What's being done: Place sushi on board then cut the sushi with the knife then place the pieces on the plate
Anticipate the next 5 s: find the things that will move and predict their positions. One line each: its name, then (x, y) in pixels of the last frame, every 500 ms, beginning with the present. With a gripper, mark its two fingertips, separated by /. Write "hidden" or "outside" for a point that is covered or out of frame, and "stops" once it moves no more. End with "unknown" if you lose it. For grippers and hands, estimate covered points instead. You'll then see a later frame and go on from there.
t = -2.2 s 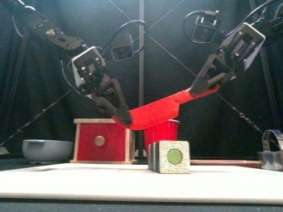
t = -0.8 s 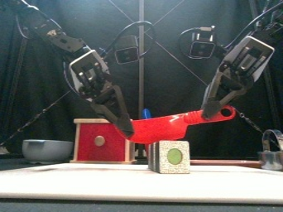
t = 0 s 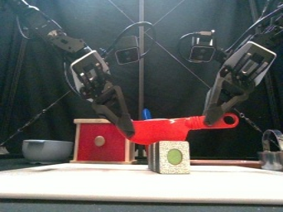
robot's left gripper: (125, 120)/(124, 117) (125, 121)/(124, 118) (126, 121)/(125, 119) (126, 120)/(126, 118) (126, 120)/(125, 118) (127, 113)/(126, 111) (126, 118)/(125, 116) (125, 121)/(124, 119) stops
robot's right gripper: (206, 111)/(204, 112) (207, 117)/(206, 119) (205, 115)/(203, 117) (202, 112)/(201, 114) (202, 112)/(201, 114) (200, 103)/(199, 105) (200, 106)/(199, 107) (200, 105)/(198, 107) (199, 104)/(198, 106) (198, 102)/(197, 104) (202, 106)/(200, 108)

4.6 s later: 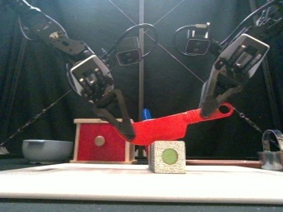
red plastic knife: (172, 125) (173, 132) (174, 146) (173, 153) (173, 139) (175, 115) (175, 118) (175, 126) (175, 134) (176, 145) (177, 143)
robot's left gripper: (125, 121)/(124, 119) (125, 124)/(124, 122) (122, 137)/(121, 136) (123, 138)/(123, 137) (126, 126)/(125, 125) (125, 102)/(123, 100) (123, 110)/(121, 107) (121, 116)/(120, 114) (120, 122)/(118, 119) (116, 136)/(115, 134) (116, 134)/(114, 131)
robot's right gripper: (199, 103)/(197, 105) (202, 108)/(201, 110) (206, 134)/(205, 135) (202, 139)/(201, 140) (199, 126)/(198, 127) (204, 96)/(203, 98) (207, 103)/(206, 105) (209, 108)/(207, 110) (210, 114)/(209, 116) (219, 133)/(217, 134) (224, 132)/(222, 134)

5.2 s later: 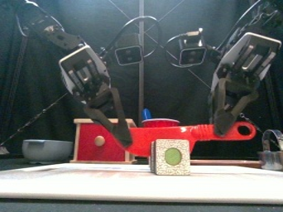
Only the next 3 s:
red plastic knife: (178, 139) (179, 115) (180, 118) (180, 123) (180, 126) (181, 135) (181, 149)
robot's left gripper: (119, 121)/(117, 118) (117, 95)/(114, 91) (115, 106)/(113, 101) (116, 111)/(113, 107) (115, 112)/(113, 108) (114, 122)/(111, 118) (110, 131)/(107, 127)
robot's right gripper: (222, 119)/(220, 121) (223, 98)/(221, 101) (223, 104)/(221, 107) (224, 109)/(221, 111) (223, 110)/(221, 112) (226, 119)/(224, 121) (233, 130)/(230, 132)

